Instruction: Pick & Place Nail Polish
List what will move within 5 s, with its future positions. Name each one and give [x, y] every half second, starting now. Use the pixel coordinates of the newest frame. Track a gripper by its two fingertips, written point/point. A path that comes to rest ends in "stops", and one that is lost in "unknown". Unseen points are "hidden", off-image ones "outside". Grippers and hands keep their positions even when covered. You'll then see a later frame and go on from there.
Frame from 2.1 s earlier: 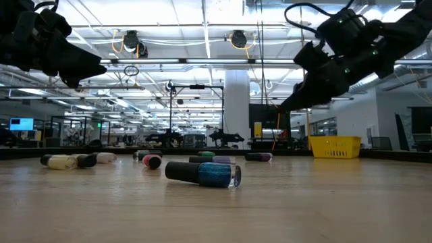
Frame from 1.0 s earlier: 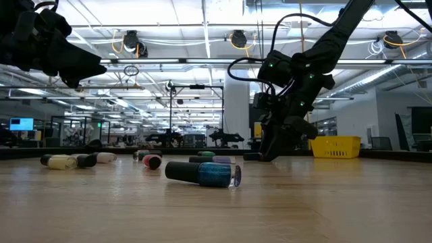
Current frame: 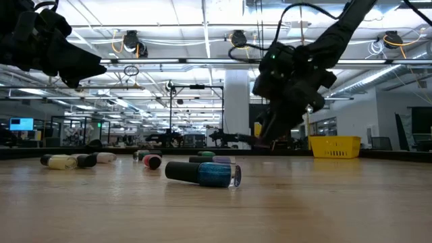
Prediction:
magenta nail polish bottle: [254, 141] [251, 70] [261, 31] hidden hidden hidden [267, 73] [268, 66] [270, 55] hidden hidden
robot's right gripper: [263, 142]/[260, 144] [264, 70]/[255, 77] outside outside outside [250, 44]/[248, 51] [263, 72]/[263, 77] [264, 76]/[265, 80] [271, 57]/[267, 63] [289, 45]/[281, 53] [310, 1]/[298, 10]

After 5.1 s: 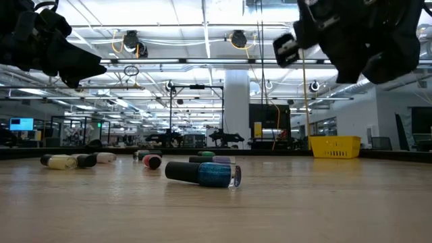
magenta nail polish bottle: hidden hidden [238, 1] [233, 46] [263, 92] hidden hidden hidden hidden hidden hidden
robot's right gripper: outside outside outside [225, 51]/[225, 57] [264, 105]/[267, 106] [328, 116]/[332, 115] [341, 133]/[344, 132] [338, 133]/[346, 131] [292, 104]/[296, 109] [279, 73]/[276, 82] [303, 57]/[292, 69]

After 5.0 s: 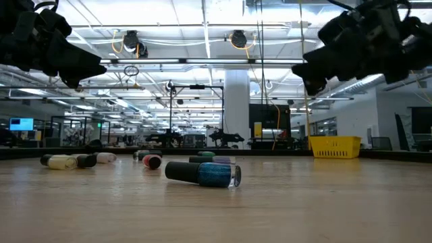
pale yellow nail polish bottle: [59, 162] [59, 162] [59, 162] [59, 162] [59, 162] [59, 162] [61, 162] [66, 162] [72, 162] [87, 161] [97, 162]
light pink nail polish bottle: [81, 161] [81, 161] [81, 161] [81, 161] [81, 161] [81, 161] [84, 161] [91, 161] [97, 161] [110, 160] [124, 160]
robot's left gripper: [107, 71]/[101, 62] [107, 71]/[101, 62] [107, 69]/[102, 60] [110, 39]/[104, 23] [119, 78]/[119, 70] [101, 115]/[88, 110] [64, 158]/[43, 159] [69, 168]/[47, 171] [75, 168]/[55, 171] [62, 170]/[58, 170] [92, 163]/[79, 164]
robot's right gripper: [303, 57]/[292, 69] [314, 70]/[302, 79] [315, 71]/[302, 80] [315, 75]/[303, 84] [298, 82]/[292, 88] [293, 75]/[288, 81] [293, 74]/[288, 82] [293, 75]/[288, 82] [293, 75]/[288, 83] [293, 78]/[289, 85] [293, 79]/[289, 86]

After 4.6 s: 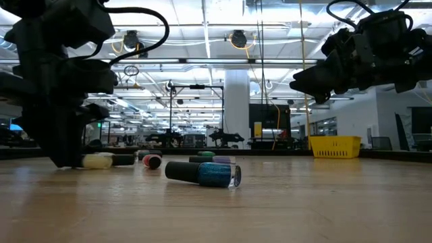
pale yellow nail polish bottle: [90, 161] [99, 162] [104, 162] [128, 138] [156, 111] [201, 66] [226, 63] [240, 50] [244, 42] [246, 38] [246, 39]
light pink nail polish bottle: [113, 160] [126, 160] [130, 159] [133, 159] stops
robot's left gripper: [64, 170]/[60, 170] [98, 160]/[85, 160] [104, 169]/[93, 170] [106, 170]/[104, 170] [157, 102]/[157, 101] [205, 61]/[205, 60] [227, 77]/[227, 76] [247, 44]/[247, 42] stops
robot's right gripper: [293, 78]/[289, 85] [293, 79]/[289, 86] [293, 80]/[289, 87] [293, 80]/[289, 87] [292, 69]/[287, 77] [285, 72]/[285, 79] [264, 70]/[264, 76] [249, 43]/[247, 56] [255, 21]/[248, 37] [248, 21]/[243, 33] [246, 28]/[244, 33]

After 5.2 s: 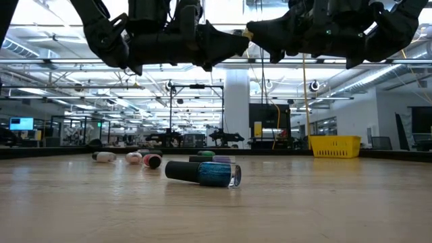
pale yellow nail polish bottle: [246, 39] [244, 56] [246, 77] [246, 107] [246, 139] [263, 145] [281, 151] [295, 156] stops
robot's left gripper: [250, 42]/[250, 39] [247, 58]/[251, 51] [245, 73]/[249, 68] [225, 115]/[230, 116] [200, 137]/[206, 142] stops
robot's right gripper: [246, 28]/[244, 33] [245, 43]/[243, 47] [245, 68]/[244, 71] [245, 74]/[245, 76] [245, 70]/[245, 70] [274, 132]/[276, 132] [291, 149]/[297, 150] [311, 159]/[317, 159] [275, 137]/[280, 140] [296, 155]/[300, 158] [306, 141]/[309, 141]

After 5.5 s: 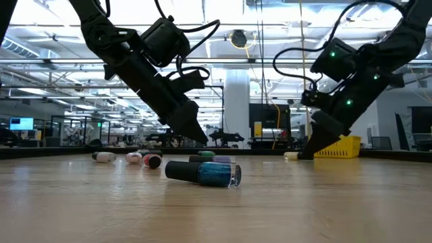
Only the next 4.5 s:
pale yellow nail polish bottle: [297, 156] [288, 156] [279, 139] [271, 102] [271, 77] [289, 71] [296, 66] [288, 64] [282, 64] [279, 69]
robot's left gripper: [203, 137]/[208, 142] [203, 137]/[208, 142] [206, 131]/[212, 134] [191, 52]/[191, 42] [145, 51]/[144, 39] [135, 52]/[133, 40] stops
robot's right gripper: [305, 157]/[307, 156] [295, 159]/[297, 159] [292, 154]/[292, 154] [279, 100]/[279, 101] [279, 83]/[279, 83] [292, 67]/[291, 68] [311, 71]/[308, 72] [302, 71]/[301, 71] [284, 81]/[284, 80] [285, 76]/[286, 74]

